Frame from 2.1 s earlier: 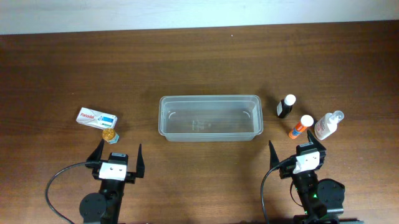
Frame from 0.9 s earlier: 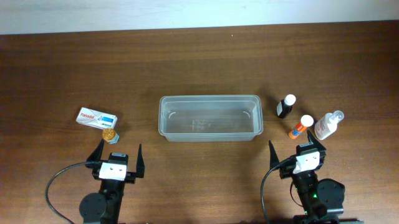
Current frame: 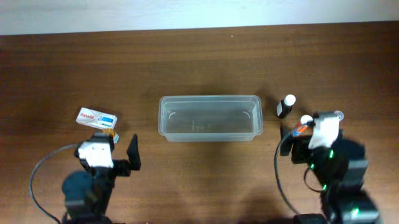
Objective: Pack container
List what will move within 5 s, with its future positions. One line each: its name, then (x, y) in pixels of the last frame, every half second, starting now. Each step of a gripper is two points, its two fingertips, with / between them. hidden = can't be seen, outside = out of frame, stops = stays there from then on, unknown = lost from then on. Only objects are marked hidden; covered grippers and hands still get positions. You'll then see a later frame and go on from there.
dark bottle with white cap: (286, 106) (286, 106) (286, 106) (286, 106) (285, 106) (281, 102) (271, 91) (251, 113) stops
robot's left gripper: (100, 134)/(135, 136) (102, 127)/(135, 124) stops
robot's right gripper: (282, 127)/(316, 124) (279, 100)/(311, 100) (281, 104)/(309, 104) (273, 100)/(295, 97) (278, 104)/(290, 103) (284, 105)/(289, 105) (268, 89)/(272, 88) (247, 111)/(250, 111) (242, 112)/(256, 110) (283, 86)/(312, 88) (284, 122)/(309, 128)

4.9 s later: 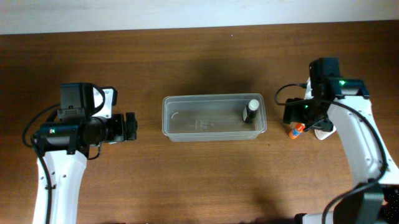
orange tube with white cap: (301, 126) (301, 126) (302, 128) (299, 120) (273, 117) (253, 120) stops
robot's right gripper: (286, 120)/(313, 125) (297, 124)/(314, 129) (300, 127)/(309, 130) (299, 125)/(304, 126) (268, 106)/(273, 105) (253, 120)/(257, 119) (248, 125)/(261, 123) (250, 113)/(267, 110) (331, 86)/(361, 97) (323, 110)/(346, 119) (326, 119)/(334, 121)

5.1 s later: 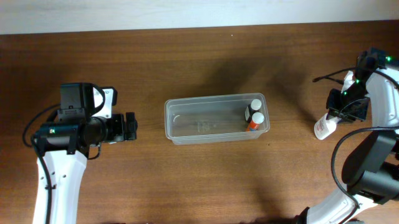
white bottle with clear cap: (327, 125) (298, 104) (264, 100) (240, 107) (238, 110) stops
robot's left gripper: (104, 128)/(136, 125) (104, 128)/(136, 125) (104, 128)/(136, 125) (104, 128)/(136, 125) (104, 128)/(136, 125) (104, 128)/(136, 125) (94, 132)/(128, 124) (90, 137)/(118, 125) (104, 141)/(114, 137) (112, 132)/(123, 128) (178, 109)/(190, 110)
robot's right gripper: (327, 119)/(333, 121) (309, 102)/(314, 103) (256, 98)/(261, 97) (240, 102)/(245, 101) (235, 105)/(249, 104) (286, 73)/(312, 77) (300, 130)/(331, 136) (289, 146)/(318, 152) stops

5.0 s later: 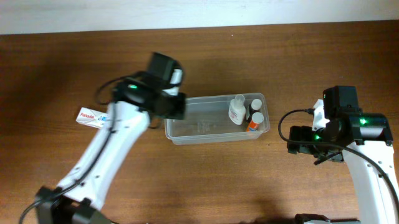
small jar with gold lid: hidden (214, 124) (216, 127) hidden (221, 118) stops
white Panadol box: (97, 119) (97, 119) (97, 119) (97, 119) (97, 119) (97, 119) (97, 120) (97, 119) (133, 108) (200, 122) (202, 124)
robot's left gripper: (173, 109)/(185, 109) (212, 118)/(223, 120) (214, 123)/(224, 124) (210, 123)/(227, 125) (125, 88)/(157, 79) (79, 120)/(97, 96) (95, 131)/(107, 115) (99, 132)/(105, 123) (125, 91)/(138, 89) (192, 111)/(200, 120) (178, 97)/(187, 104)

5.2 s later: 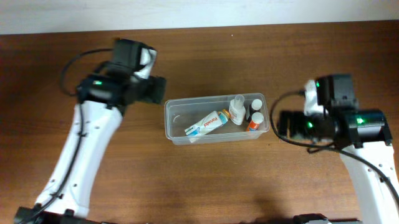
robot's left gripper: (129, 81)/(161, 88) (83, 96)/(116, 86) (80, 141)/(117, 134) (86, 164)/(123, 158) (86, 165)/(123, 158) (86, 165)/(123, 159) (87, 165)/(123, 159) (102, 160)/(135, 157) (103, 145)/(135, 143) stops
robot's right gripper: (279, 127)/(312, 130) (266, 99)/(300, 95) (290, 150)/(326, 149) (288, 164)/(323, 163) (292, 136)/(326, 138) (284, 135)/(317, 135) stops

